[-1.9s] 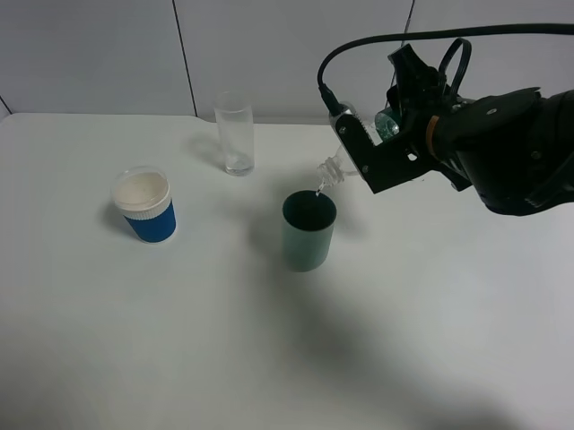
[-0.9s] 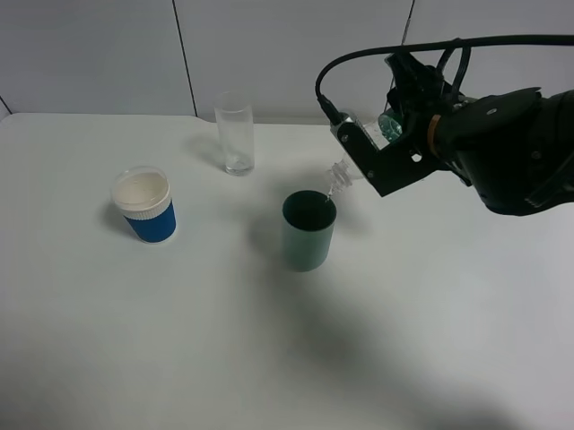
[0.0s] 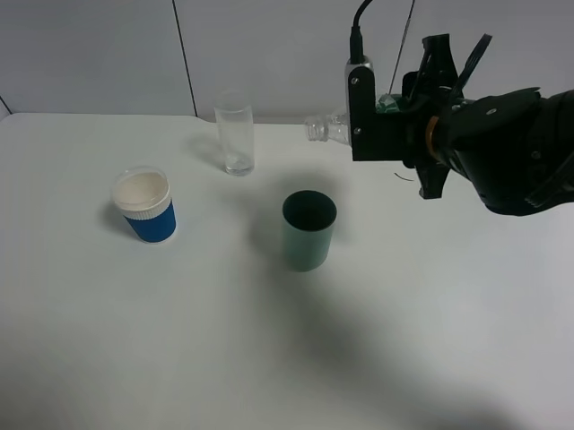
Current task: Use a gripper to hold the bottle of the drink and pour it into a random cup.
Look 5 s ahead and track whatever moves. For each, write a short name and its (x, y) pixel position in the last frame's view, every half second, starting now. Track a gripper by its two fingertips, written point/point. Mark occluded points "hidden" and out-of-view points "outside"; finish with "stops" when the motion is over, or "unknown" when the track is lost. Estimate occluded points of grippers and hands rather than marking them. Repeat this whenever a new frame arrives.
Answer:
clear plastic bottle with green label: (369, 125) (369, 110) (378, 90) (382, 96) (384, 104) (385, 114) (384, 117) (376, 106) (373, 126) (375, 127) (373, 131)
black robot gripper: (389, 146)/(387, 104) (381, 139)/(396, 100) (378, 126)/(407, 99) (378, 134)/(410, 113) (376, 143)/(410, 124) (374, 153)/(410, 135) (368, 157)/(406, 141) (355, 152)/(396, 139) (349, 168)/(393, 156) (348, 165)/(393, 155) (345, 161)/(389, 155)

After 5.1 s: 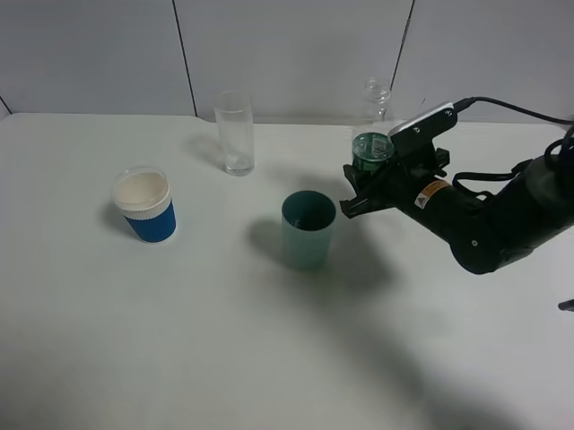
clear plastic bottle with green label: (373, 138) (368, 164) (371, 167) (371, 167) (369, 163) (365, 160) (362, 162) (359, 161) (357, 159) (355, 156) (351, 157)
black robot gripper: (345, 167)/(389, 159) (344, 188)/(384, 181) (345, 190)/(386, 184) (345, 190)/(386, 184) (343, 187)/(383, 181) (339, 184)/(380, 178) (337, 185)/(377, 178) (334, 184)/(374, 177) (331, 180)/(370, 175) (327, 177)/(367, 172) (324, 177)/(363, 173)

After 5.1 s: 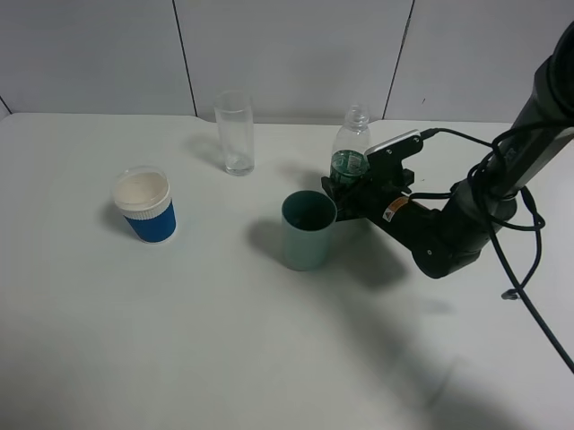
black robot gripper: (323, 177)/(362, 173) (324, 177)/(363, 173) (322, 179)/(366, 171) (319, 179)/(368, 169) (316, 178)/(370, 167) (317, 166)/(373, 154) (318, 147)/(375, 133) (320, 121)/(377, 105) (328, 81)/(390, 64) (336, 47)/(403, 27) (351, 28)/(423, 10)

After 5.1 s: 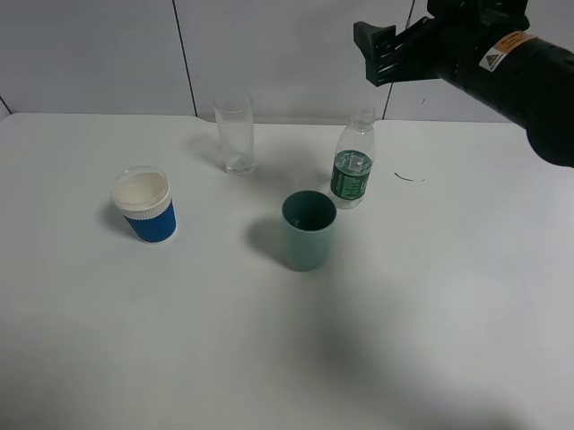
black robot gripper: (355, 23)/(428, 6) (371, 42)/(446, 13) (403, 61)/(482, 16) (438, 85)/(520, 33) (477, 98)/(559, 47) outside outside outside outside outside outside

